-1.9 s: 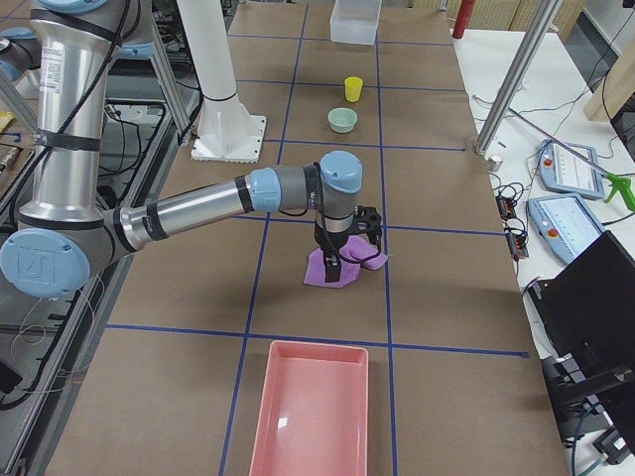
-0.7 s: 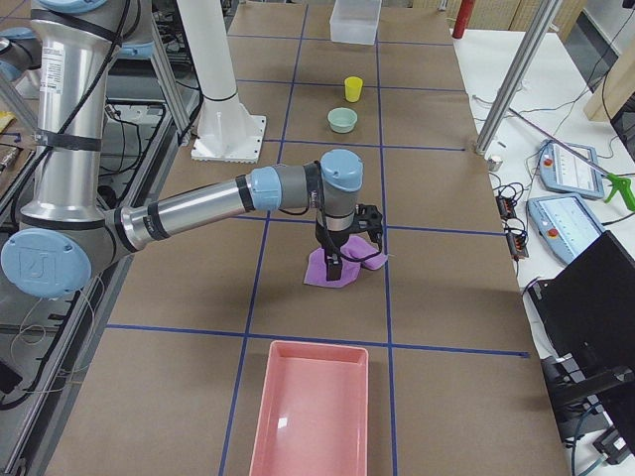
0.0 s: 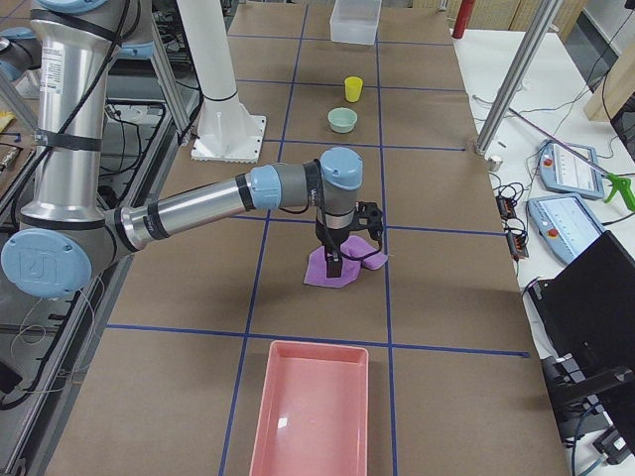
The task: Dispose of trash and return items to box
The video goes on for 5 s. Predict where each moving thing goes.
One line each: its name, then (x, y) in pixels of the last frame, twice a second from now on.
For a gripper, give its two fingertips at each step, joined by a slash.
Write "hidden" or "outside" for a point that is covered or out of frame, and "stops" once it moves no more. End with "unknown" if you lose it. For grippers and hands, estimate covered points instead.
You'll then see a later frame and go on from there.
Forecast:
yellow cup: (353, 89) (353, 89) (353, 89) (353, 89) (353, 89) (353, 89) (358, 69) (364, 46) (369, 23) (375, 5) (372, 5)
robot's left gripper: outside (367, 13)/(364, 22) (365, 40)/(363, 50) (367, 59)/(366, 70) (364, 69)/(364, 79) (359, 76)/(358, 85) (357, 82)/(357, 82) (366, 57)/(366, 57) (376, 17)/(376, 18) outside outside
robot's right gripper: (326, 247)/(331, 276) (329, 244)/(335, 274) (330, 244)/(336, 274) (329, 243)/(335, 273) (329, 244)/(334, 274) (329, 244)/(334, 274) (339, 243)/(345, 273) (348, 239)/(354, 267) (353, 245)/(357, 272) (349, 243)/(353, 269) (347, 242)/(350, 267)

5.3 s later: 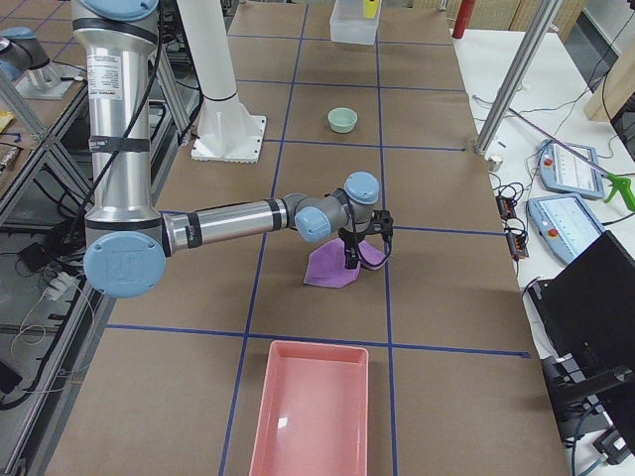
purple cloth: (342, 263) (342, 263) (342, 263) (342, 262) (342, 262) (342, 261) (346, 275) (351, 291) (336, 334) (329, 371) (326, 404)
yellow cup: (370, 7) (366, 16) (365, 21) (365, 23) (366, 25) (367, 27) hidden hidden hidden hidden (367, 27)
robot's left gripper: outside/(378, 0) (374, 11)/(374, 11) (373, 15)/(373, 15) (375, 16)/(374, 17) (381, 10)/(378, 16) (385, 3)/(384, 9) (380, 24)/(383, 31) (368, 61)/(372, 69) (355, 87)/(359, 97) (347, 103)/(352, 114) (346, 110)/(348, 116)
robot's right gripper: (346, 242)/(349, 267) (345, 243)/(348, 268) (350, 242)/(353, 267) (351, 241)/(354, 264) (348, 242)/(349, 264) (348, 249)/(348, 256) (358, 249)/(358, 250) (362, 275)/(362, 276) (348, 318)/(348, 320) (337, 364)/(339, 374) (340, 351)/(349, 388)

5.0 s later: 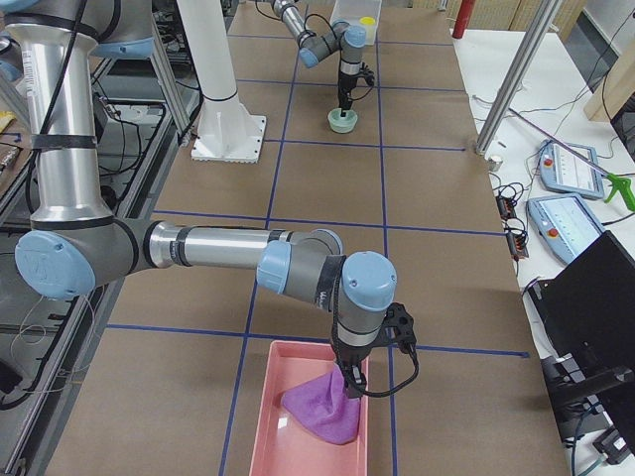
mint green bowl: (342, 120) (348, 107) (353, 82) (357, 47) (362, 13) (361, 7) (359, 12) (357, 17) stops
robot's left gripper: (346, 110)/(348, 116) (349, 101)/(349, 101) (359, 77)/(359, 77) (368, 40)/(368, 40) (372, 3)/(372, 3) outside outside outside/(366, 0) outside outside outside/(370, 4)
robot's right gripper: (340, 351)/(349, 388) (359, 309)/(368, 347) (365, 274)/(373, 308) (368, 249)/(373, 279) (366, 234)/(369, 263) (365, 232)/(368, 260) (364, 229)/(368, 258) (364, 229)/(367, 257) (364, 229)/(367, 258) (362, 230)/(365, 259) (357, 238)/(358, 268)

